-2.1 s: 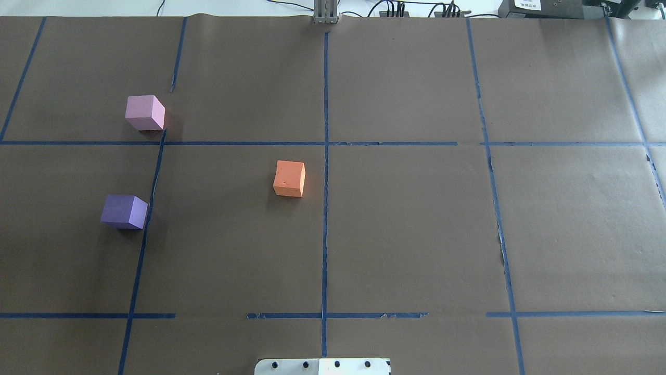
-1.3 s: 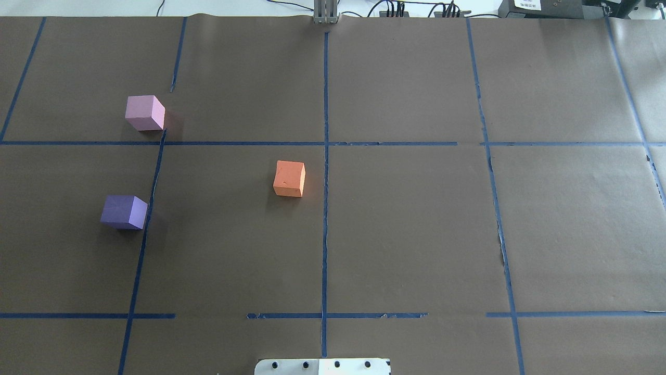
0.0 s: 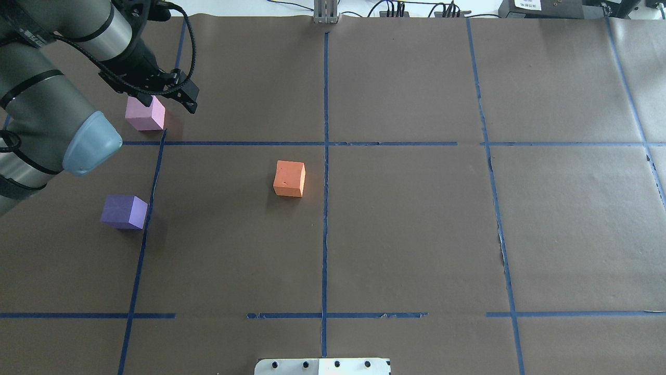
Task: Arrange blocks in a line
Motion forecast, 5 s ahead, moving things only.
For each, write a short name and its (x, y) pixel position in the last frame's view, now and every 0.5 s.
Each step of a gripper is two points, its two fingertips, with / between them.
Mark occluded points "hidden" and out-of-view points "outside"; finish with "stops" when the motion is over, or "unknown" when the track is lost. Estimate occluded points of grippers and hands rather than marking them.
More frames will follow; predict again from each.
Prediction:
orange block: (289, 178) (289, 178) (289, 178) (289, 178) (289, 178) (289, 178) (289, 178) (288, 174) (270, 159) (219, 148) (184, 151)
robot's left gripper: (152, 103)/(192, 110) (202, 140)/(243, 143) (241, 162)/(283, 163) (261, 180)/(301, 181) (266, 180)/(305, 180) (267, 178)/(305, 179) (269, 181)/(306, 182) (277, 181)/(303, 181) (263, 161)/(284, 160) (198, 146)/(221, 144) (142, 145)/(165, 143)

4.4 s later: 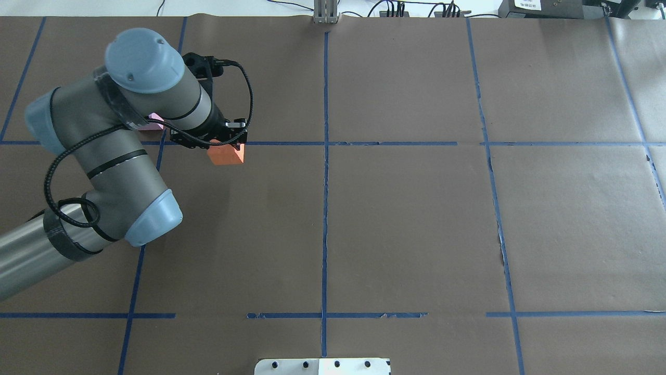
orange block: (226, 147) (191, 150) (156, 153) (133, 156) (134, 158) stops
robot's left gripper: (213, 149)/(235, 147) (152, 143)/(174, 141) (121, 154)/(143, 154) (122, 158)/(142, 158) (121, 160)/(141, 160) (118, 159)/(145, 160) (113, 155)/(150, 155) (86, 115)/(125, 119) (13, 75)/(54, 89) outside outside

